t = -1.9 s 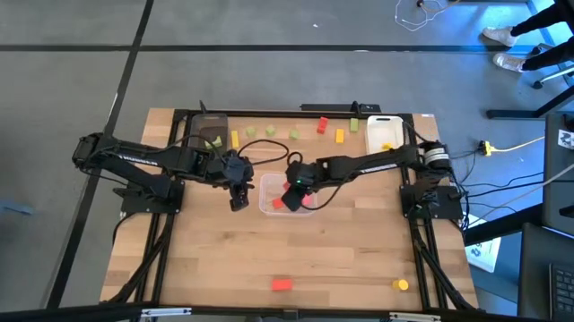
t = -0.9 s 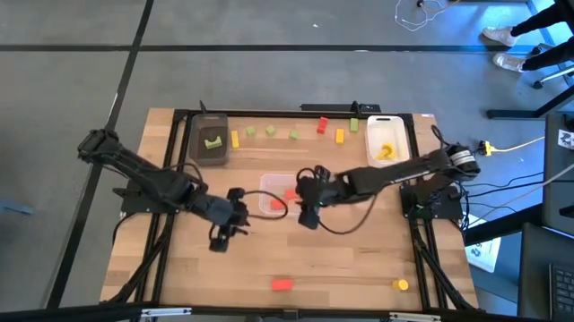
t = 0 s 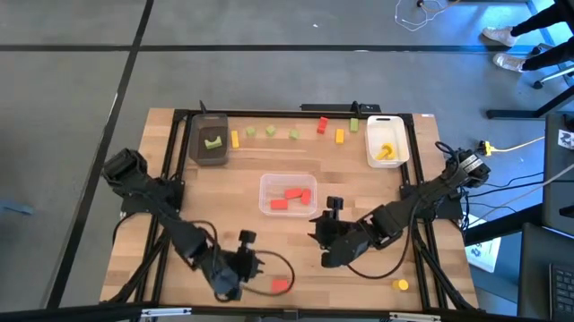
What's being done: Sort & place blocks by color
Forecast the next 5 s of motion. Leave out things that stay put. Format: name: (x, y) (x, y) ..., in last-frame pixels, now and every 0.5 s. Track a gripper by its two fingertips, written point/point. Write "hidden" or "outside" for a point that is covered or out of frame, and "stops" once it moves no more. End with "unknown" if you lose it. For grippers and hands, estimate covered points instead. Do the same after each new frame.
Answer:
robot's left gripper: (265, 265)/(264, 270) (268, 275)/(268, 280) (267, 278)/(268, 283) (266, 276)/(266, 282) (269, 274)/(271, 279) (273, 283)/(273, 290) (272, 274)/(272, 291) (278, 277)/(278, 293) (281, 274)/(281, 289) (283, 272)/(283, 287) (280, 272)/(280, 280)
robot's right gripper: (309, 235)/(310, 223) (314, 240)/(313, 227) (313, 254)/(309, 241) (312, 244)/(309, 231) stops

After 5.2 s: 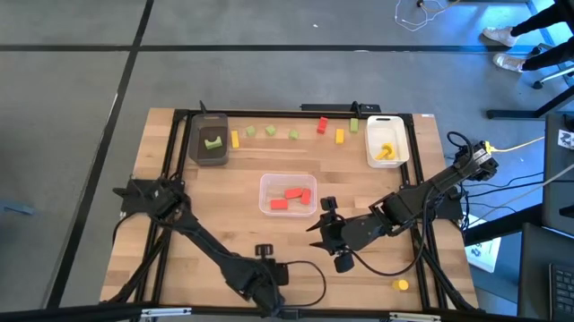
robot's left gripper: (277, 269)/(277, 277) (270, 217)/(272, 225) (280, 189)/(282, 197) (281, 187)/(284, 194) (278, 185)/(282, 196) (277, 178)/(281, 190) (270, 184)/(273, 197) (266, 183)/(269, 197) (261, 163)/(265, 176) (255, 159)/(259, 172) (255, 159)/(259, 172)
robot's right gripper: (310, 244)/(307, 232) (309, 245)/(306, 232) (309, 245)/(306, 232) (309, 245)/(306, 232) (309, 245)/(306, 232) (307, 246)/(304, 233) (301, 193)/(307, 184) (321, 137)/(328, 131) (317, 140)/(321, 133) (319, 134)/(323, 127) (321, 135)/(324, 129)

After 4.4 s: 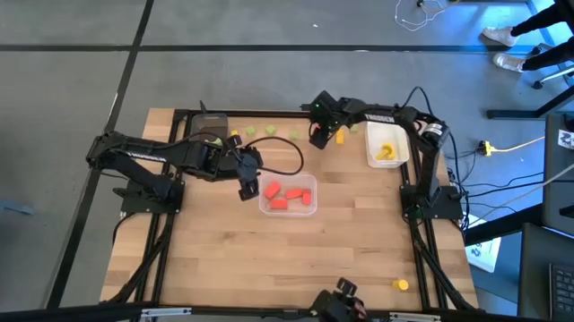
robot's left gripper: (256, 159)/(260, 172) (255, 159)/(259, 172) (255, 159)/(259, 172) (255, 159)/(259, 172) (248, 155)/(253, 168) (249, 159)/(253, 172) (249, 159)/(253, 172) (247, 159)/(251, 172) (248, 163)/(251, 176) (251, 171)/(252, 184) (265, 191)/(262, 205)
robot's right gripper: (317, 134)/(321, 127) (320, 135)/(324, 129) (321, 132)/(322, 130) (318, 138)/(319, 137) (304, 171)/(304, 169) (295, 208)/(296, 206) (297, 207)/(297, 204) (301, 207)/(301, 201) (327, 227)/(328, 219) (374, 266)/(376, 258) (398, 279)/(403, 274)

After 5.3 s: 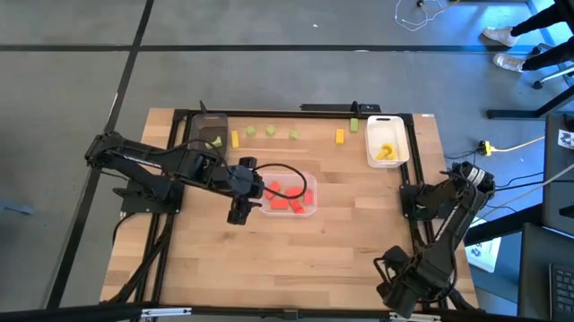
robot's left gripper: (265, 189)/(262, 203) (266, 183)/(264, 196) (266, 183)/(264, 197) (264, 197)/(260, 211) stops
robot's right gripper: (405, 285)/(411, 281) (400, 289)/(404, 285) (392, 286)/(398, 279) (392, 286)/(402, 281) (398, 285)/(409, 280) (401, 280)/(412, 275) (397, 273)/(407, 267) (397, 278)/(405, 273) (397, 287)/(404, 282) (399, 279)/(404, 275) (395, 278)/(402, 271)

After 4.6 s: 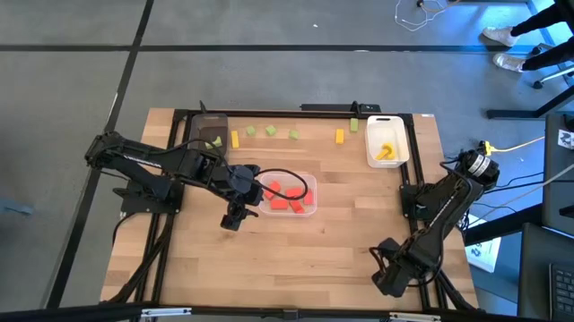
robot's right gripper: (398, 277)/(403, 274) (394, 278)/(403, 270) (394, 286)/(406, 279) (399, 287)/(412, 283) (398, 287)/(411, 283) (396, 288)/(409, 283) (395, 287)/(408, 282) (397, 288)/(408, 282) (397, 280)/(404, 276) (384, 257)/(390, 252) (375, 202)/(382, 198)

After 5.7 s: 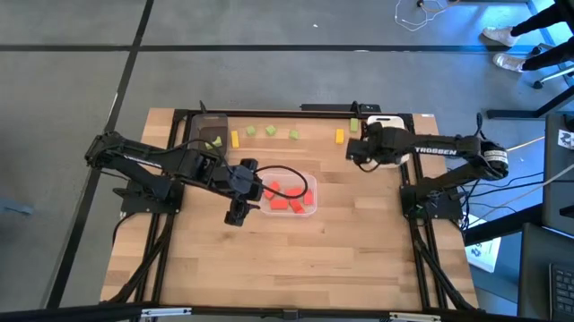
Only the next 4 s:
robot's right gripper: (376, 144)/(383, 142) (375, 137)/(381, 135) (378, 135)/(387, 133) (366, 135)/(375, 132) (335, 136)/(344, 134) (334, 137)/(342, 136) (337, 137)/(346, 136) stops

